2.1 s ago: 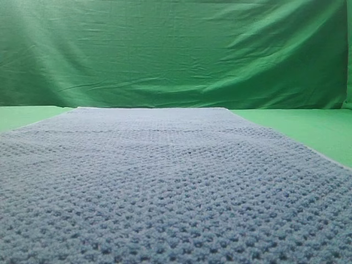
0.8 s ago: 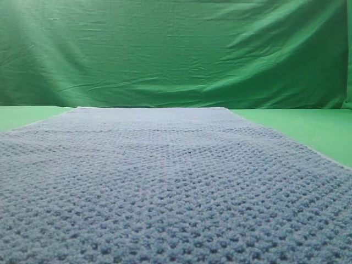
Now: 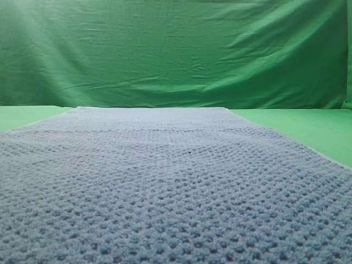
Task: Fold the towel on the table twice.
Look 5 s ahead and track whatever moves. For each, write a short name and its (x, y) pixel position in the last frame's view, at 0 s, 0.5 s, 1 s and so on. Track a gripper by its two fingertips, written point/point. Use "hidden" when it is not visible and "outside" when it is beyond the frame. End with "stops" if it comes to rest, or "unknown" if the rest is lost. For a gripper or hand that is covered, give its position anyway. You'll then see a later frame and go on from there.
left gripper: outside outside outside outside outside (0, 83)/(0, 83) (0, 102)/(38, 101) (0, 125)/(42, 125) (1, 131)/(47, 132) (9, 130)/(49, 134) (34, 131)/(50, 135)
right gripper: outside outside outside outside (289, 38)/(298, 40) (265, 84)/(273, 85) (234, 107)/(287, 104) (232, 125)/(286, 123) (231, 132)/(280, 131) (233, 133)/(275, 130) (239, 134)/(255, 131)

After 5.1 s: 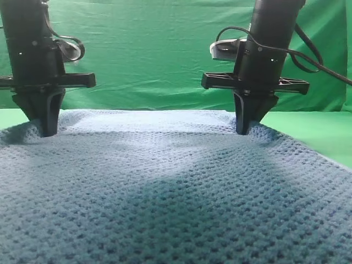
blue knitted towel: (169, 188) (161, 126) (152, 63) (148, 60) (142, 63) (151, 67) (165, 71) (174, 86) (176, 117) (176, 130) (176, 149)
left gripper: (42, 131)/(49, 135) outside outside outside outside outside outside outside outside (0, 80)/(7, 80) (0, 89)/(22, 88)
right gripper: (241, 134)/(249, 131) outside outside outside outside outside outside outside outside (287, 68)/(300, 67) (271, 82)/(307, 84)

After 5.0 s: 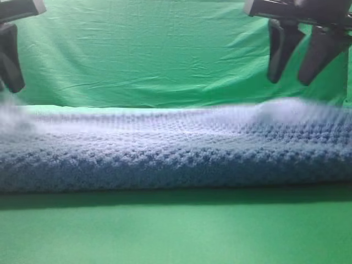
left gripper: (0, 91)/(18, 91) (4, 52)/(35, 46) outside outside outside outside outside outside outside outside outside
right gripper: (273, 81)/(304, 84) (283, 57)/(322, 61) outside outside outside outside outside outside outside outside outside

